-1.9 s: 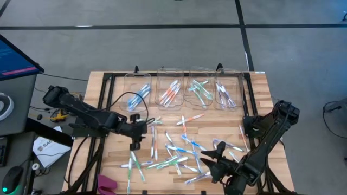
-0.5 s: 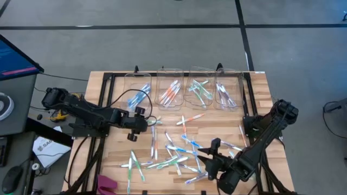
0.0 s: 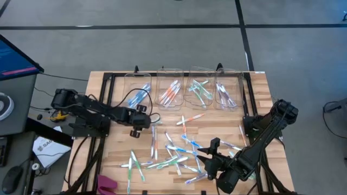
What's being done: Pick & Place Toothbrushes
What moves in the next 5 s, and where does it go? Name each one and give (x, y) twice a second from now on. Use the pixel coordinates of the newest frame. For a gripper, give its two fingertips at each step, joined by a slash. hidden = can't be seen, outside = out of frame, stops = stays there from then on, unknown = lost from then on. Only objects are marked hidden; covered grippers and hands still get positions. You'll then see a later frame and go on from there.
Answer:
clear container with blue toothbrushes: (137, 93) (136, 91) (131, 92) (126, 93) (123, 93) (118, 92) (120, 94) (121, 95) (121, 95) (120, 94) (118, 93)

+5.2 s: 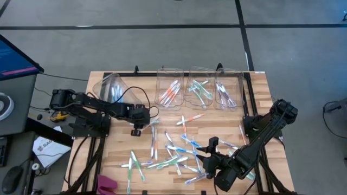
clear container with blue toothbrushes: (116, 92) (116, 92) (117, 92) (119, 95) (121, 98) (121, 99) (121, 99) (121, 99) (121, 99) (124, 95) (125, 94)
robot's left gripper: (144, 122)/(144, 125) (144, 122)/(143, 125) (144, 124)/(143, 127) (144, 124)/(143, 127) (146, 120)/(145, 123) (141, 134)/(140, 137) (126, 140)/(127, 142) (120, 131)/(122, 132) (122, 124)/(124, 125) (123, 112)/(125, 113) (131, 105)/(133, 107)

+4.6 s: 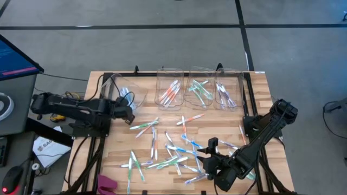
robot's left gripper: (124, 109)/(126, 111) (131, 108)/(133, 110) (133, 115)/(135, 117) (134, 119)/(135, 122) (132, 121)/(135, 126) (132, 124)/(134, 130) (134, 125)/(136, 131) (132, 124)/(134, 130) (132, 126)/(133, 130) (132, 127)/(132, 129) (132, 131)/(132, 132)

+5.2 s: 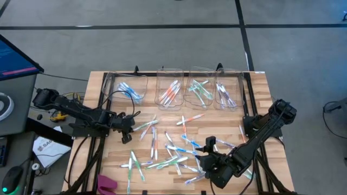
green toothbrush: (145, 125) (149, 125) (155, 125) (162, 128) (162, 133) (163, 134) (165, 134) (173, 130) (186, 124) (200, 118) (197, 89)
robot's left gripper: (132, 131)/(132, 132) (134, 131)/(134, 132) (143, 127)/(143, 128) (155, 133)/(155, 134) (161, 137)/(161, 138) (163, 138)/(163, 139) (164, 136)/(163, 137) (165, 135)/(165, 136) (166, 130)/(165, 136) stops
robot's right gripper: (195, 155)/(196, 149) (193, 156)/(194, 150) (190, 153)/(191, 147) (171, 146)/(173, 139) (167, 143)/(169, 136) (164, 146)/(165, 138) (162, 142)/(164, 135) (160, 137)/(161, 135) (167, 138)/(167, 138) (200, 119)/(201, 119) (201, 93)/(202, 93)

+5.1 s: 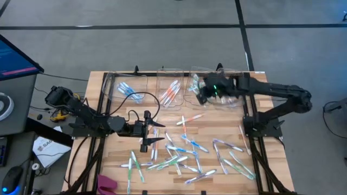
robot's left gripper: (166, 127)/(165, 138) (166, 127)/(165, 139) (166, 127)/(165, 139) (157, 129)/(155, 141) (151, 128)/(148, 140) stops
robot's right gripper: (201, 89)/(201, 89) (201, 85)/(202, 85) (200, 83)/(202, 82) (201, 92)/(202, 91) (224, 127)/(225, 125) (232, 154)/(234, 148) (241, 160)/(243, 156) (233, 147)/(236, 143) (223, 144)/(225, 138) (222, 143)/(223, 139) (223, 140)/(223, 140)

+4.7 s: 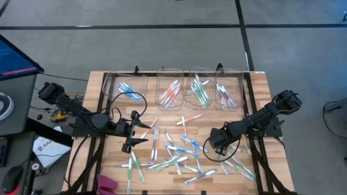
purple toothbrush: (228, 145) (228, 144) hidden hidden (240, 102) (241, 85) (236, 82) (232, 85) (228, 88) (226, 93) (226, 94)
robot's right gripper: (222, 141)/(223, 140) (221, 140)/(221, 140) (227, 138)/(227, 138) (228, 126)/(228, 126) (231, 99)/(231, 99) (242, 86)/(242, 86) (233, 79)/(233, 79) (230, 81)/(230, 81) (228, 85)/(232, 84) (226, 84)/(232, 82) (222, 88)/(227, 85)

